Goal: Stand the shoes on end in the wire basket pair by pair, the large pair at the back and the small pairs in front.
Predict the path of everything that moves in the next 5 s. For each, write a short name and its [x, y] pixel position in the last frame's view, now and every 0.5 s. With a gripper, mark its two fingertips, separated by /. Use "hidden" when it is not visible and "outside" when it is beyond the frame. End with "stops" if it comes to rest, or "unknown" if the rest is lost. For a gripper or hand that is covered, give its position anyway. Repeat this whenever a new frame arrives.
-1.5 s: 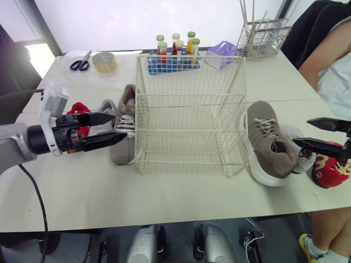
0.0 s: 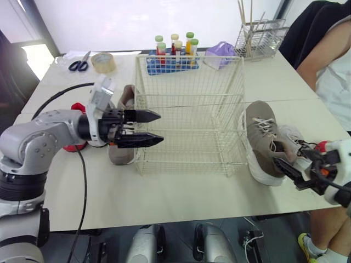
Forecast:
white wire basket: [191, 116] [192, 116] [192, 115] [194, 110] [197, 102] [196, 99] [193, 100] [191, 100] [192, 100] [195, 100] [198, 100]
left gripper: [161, 117]/[164, 139] [159, 113]/[164, 135] [158, 109]/[164, 132] [156, 107]/[163, 129] [154, 105]/[162, 128] [153, 103]/[163, 126] [154, 101]/[164, 124] [156, 100]/[166, 123] [159, 100]/[169, 123] [165, 101]/[173, 124] [170, 102]/[176, 124]
right gripper: [301, 151]/[273, 159] [268, 150]/[253, 168] [235, 149]/[232, 178] [221, 146]/[222, 171] [220, 142]/[217, 153] [220, 139]/[216, 145] [220, 139]/[216, 145] [219, 136]/[216, 145] [222, 120]/[220, 144] [256, 126]/[242, 152] [296, 146]/[269, 161]

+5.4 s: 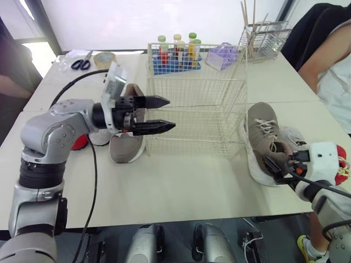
large grey sneaker: [269, 144] [266, 144] [304, 59] [259, 56] [213, 52] [182, 38] [174, 9] [182, 4] [189, 8] [191, 14] [194, 14]
left gripper: [170, 102]/[176, 125] [169, 101]/[175, 124] [173, 90]/[179, 113] [157, 75]/[162, 87] [140, 60]/[145, 61] [131, 43]/[135, 36] [133, 25]/[135, 13] [142, 24]/[145, 13] [149, 32]/[152, 22] [150, 43]/[154, 35] [153, 54]/[159, 48]
right gripper: [286, 153]/[264, 156] [278, 155]/[271, 155] [326, 74]/[321, 79] [289, 65]/[285, 73] [252, 56]/[249, 67] [252, 43]/[246, 55] [306, 24]/[291, 36] [271, 10]/[262, 14] [239, 1]/[234, 0] stops

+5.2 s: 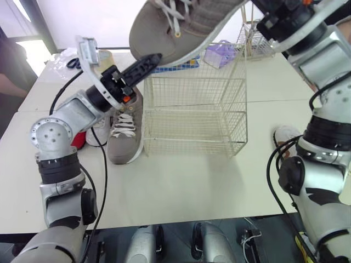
large grey sneaker: [195, 12] [217, 14] [227, 26] [223, 39] [221, 53] [221, 54] [223, 57] stops
large grey sneaker: [126, 125] [122, 126] [122, 127] [122, 127] [122, 127] [122, 126] [125, 125] [127, 124] [126, 124] [125, 124] [112, 72]
left gripper: [155, 59]/[162, 54] [142, 76]/[153, 79] [143, 77]/[153, 82] [148, 78]/[158, 84] [150, 77]/[161, 82] [147, 73]/[159, 79] [117, 67]/[133, 73] [88, 61]/[108, 67] [104, 81]/[120, 83] [120, 101]/[132, 99] outside
right gripper: [240, 0]/[236, 0] [237, 0]/[233, 2] [232, 15]/[227, 18] [230, 39]/[225, 44] [227, 55]/[220, 66] [233, 42]/[219, 77] [218, 63]/[210, 98] [204, 84]/[201, 118] [199, 92]/[193, 127] [194, 100]/[185, 136] [201, 96]/[191, 131]

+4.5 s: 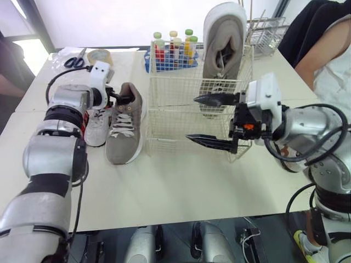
white wire basket: [200, 101] [202, 101] [203, 101] [207, 101] stops
large grey sneaker: [223, 60] [224, 60] [225, 60] [230, 60] [234, 60] [235, 61] [235, 62] [233, 62] stops
large grey sneaker: [125, 124] [112, 72] [99, 19] [154, 7] [189, 12] [195, 41] [190, 56] stops
small white shoe with brown laces: [294, 149] [295, 149] [295, 150] [298, 152] [300, 153] [300, 153] [300, 153] [299, 152] stops
small white shoe: [99, 123] [100, 122] [101, 122] hidden hidden [106, 119] stops
left gripper: [120, 101]/[132, 99] outside outside outside outside [184, 2]/[193, 16] [169, 18]/[184, 38] [149, 43]/[172, 65] [135, 73]/[156, 91] [152, 101]/[164, 120] [169, 118]/[176, 140]
right gripper: [194, 100]/[185, 136] [201, 96]/[191, 131] [208, 93]/[196, 127] [213, 92]/[198, 126] [216, 93]/[199, 126] [219, 94]/[202, 127] [219, 95]/[202, 128] [236, 85]/[216, 115] [259, 73]/[235, 99] [298, 114]/[276, 120] [319, 149]/[300, 144]

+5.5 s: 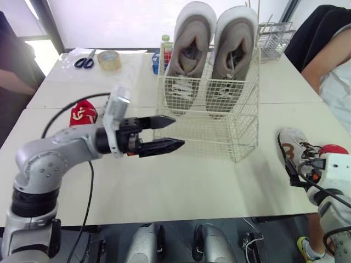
small white shoe with brown laces: [297, 151] [297, 152] [298, 148] [300, 147] [276, 126] [236, 90] [209, 67] [205, 64] [200, 61] [203, 59] [206, 59]
left gripper: [176, 121]/[185, 142] [190, 127]/[204, 146] [192, 128]/[206, 148] [191, 128]/[206, 148] [183, 115]/[196, 131] [171, 92]/[182, 105] [164, 77]/[172, 85] [164, 75]/[171, 77] [164, 72]/[170, 68] [170, 71]/[175, 63] [174, 73]/[178, 66]
right gripper: [308, 153]/[287, 158] [313, 155]/[295, 158] [311, 152]/[293, 156] [308, 152]/[297, 156] [291, 133]/[285, 139] [262, 98]/[257, 108] [250, 76]/[244, 87] [263, 74]/[256, 83] [276, 72]/[268, 78] [252, 83]/[243, 84] [223, 72]/[212, 72]

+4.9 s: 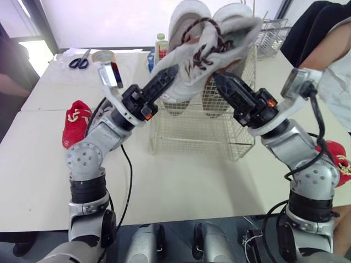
small white shoe with brown laces: [206, 59] [205, 61] [204, 64] [236, 56] [242, 73] [231, 91] [224, 102] stops
left gripper: [173, 72]/[178, 65] [174, 74]/[179, 67] [173, 77]/[178, 72] [160, 88]/[168, 90] [164, 92]/[174, 97] [168, 91]/[178, 98] [168, 91]/[179, 99] [150, 86]/[165, 94] [104, 73]/[125, 81] [94, 90]/[110, 95] [104, 108]/[112, 105]
right gripper: [224, 73]/[213, 73] [218, 70]/[205, 66] [214, 66]/[208, 67] [239, 54]/[234, 57] [249, 73]/[246, 78] [237, 77]/[234, 96] [236, 72]/[230, 104] [244, 59]/[237, 98] [199, 104]/[200, 142] [192, 106]/[189, 142] [194, 101]/[189, 136]

